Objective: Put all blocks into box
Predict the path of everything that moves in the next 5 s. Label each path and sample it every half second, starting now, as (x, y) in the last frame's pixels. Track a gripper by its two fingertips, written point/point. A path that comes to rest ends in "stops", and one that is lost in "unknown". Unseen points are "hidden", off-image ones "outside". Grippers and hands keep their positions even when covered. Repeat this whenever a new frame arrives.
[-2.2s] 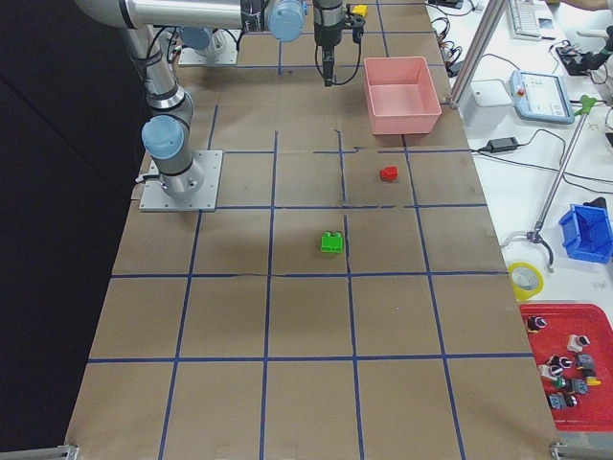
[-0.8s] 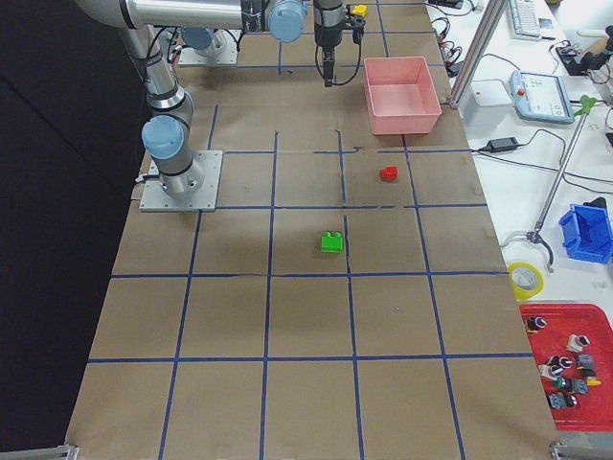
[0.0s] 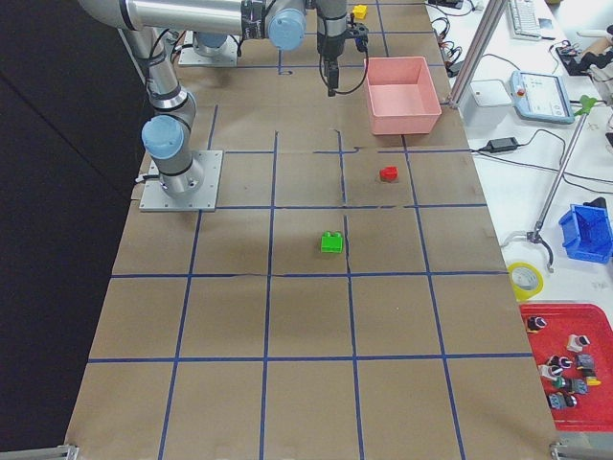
robot's left gripper: outside outside outside outside (300, 2)/(306, 10) (301, 4)/(308, 11) stops
robot's right gripper: (329, 78)/(332, 96) (334, 100)/(341, 120) (333, 140)/(340, 163) (339, 183)/(343, 208) (337, 209)/(339, 234) (337, 223)/(336, 248) (336, 230)/(334, 255) (331, 229)/(329, 253) stops

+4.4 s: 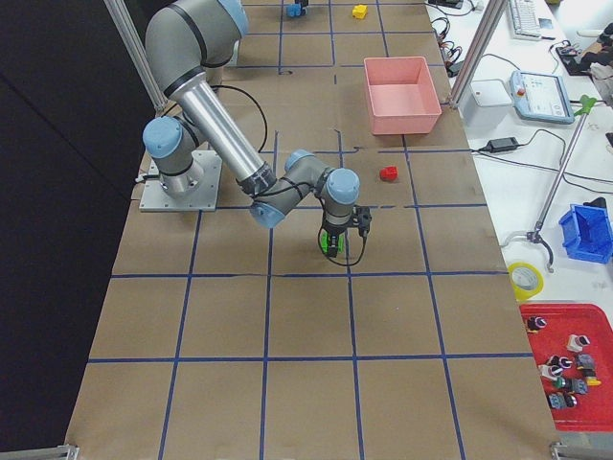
green block: (331, 242) (332, 242) (333, 242) (340, 234) (361, 207) (383, 181) (397, 148) (407, 111) (408, 90) (408, 80) (407, 96)
blue block: (296, 10) hidden hidden hidden hidden (394, 33) (393, 53) (393, 86) stops
robot's left gripper: (299, 11)/(305, 16) (301, 10)/(306, 14) outside outside outside (392, 13)/(394, 19) (401, 59)/(404, 66) (400, 65)/(402, 73) (402, 38)/(406, 50) (397, 0)/(404, 11) outside
robot's right gripper: (331, 230)/(329, 255) (331, 232)/(329, 254) (330, 236)/(329, 252) (335, 233)/(334, 249) (360, 212)/(361, 228) (381, 182)/(385, 198) (393, 139)/(400, 155) (400, 102)/(409, 117) (402, 86)/(411, 101) (404, 65)/(411, 79) (406, 57)/(415, 72)

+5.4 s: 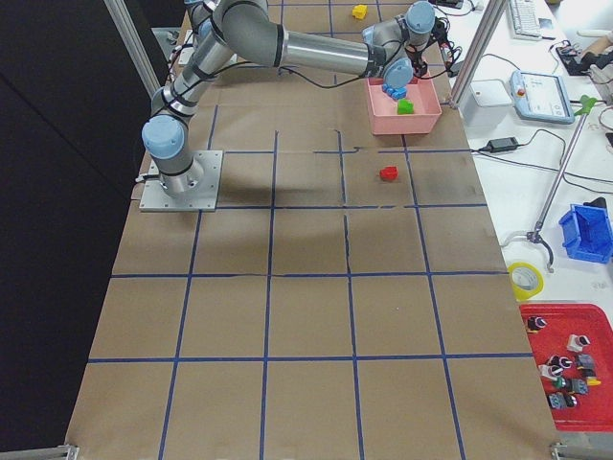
red block: (388, 173) (388, 173) (388, 173) (388, 173) (388, 173) (388, 173) (388, 173) (390, 164) (390, 139) hidden hidden
robot's left gripper: outside outside outside outside outside (359, 6)/(375, 10) (357, 6)/(374, 10) (352, 9)/(368, 13) (350, 9)/(366, 12) (352, 10)/(366, 13) (355, 11)/(364, 13)
robot's right gripper: (405, 54)/(417, 75) (417, 70)/(429, 90) (408, 108)/(417, 128) (390, 142)/(397, 160) (389, 157)/(395, 176) (387, 165)/(393, 182) (387, 171)/(390, 179) (391, 164)/(393, 171) (394, 141)/(397, 148) (391, 100)/(392, 108) (399, 77)/(400, 86)

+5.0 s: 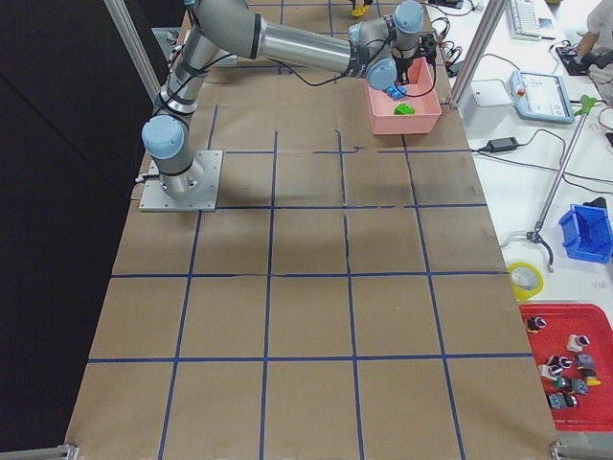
yellow block: (359, 10) (361, 7) (362, 4) (363, 2) hidden hidden hidden (398, 26) (402, 41) (408, 65) (412, 84)
robot's left gripper: (356, 11)/(364, 13) (360, 10)/(364, 11) (362, 7)/(364, 8) outside outside outside outside (399, 16)/(399, 17) (403, 40)/(403, 41) (402, 56)/(404, 60) (402, 37)/(411, 49)
robot's right gripper: (399, 77)/(401, 85) (405, 69)/(408, 83) (405, 63)/(411, 84) (407, 59)/(413, 81) (404, 66)/(414, 87) (374, 66)/(386, 86) (332, 73)/(338, 93) (323, 74)/(326, 92) (321, 65)/(323, 82) (321, 65)/(324, 82) (319, 60)/(322, 78)

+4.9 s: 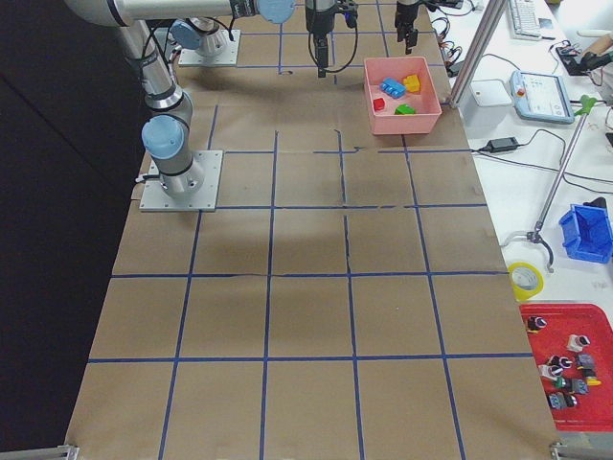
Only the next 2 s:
robot's left gripper: (402, 43)/(409, 54) (400, 3)/(409, 15) outside outside outside

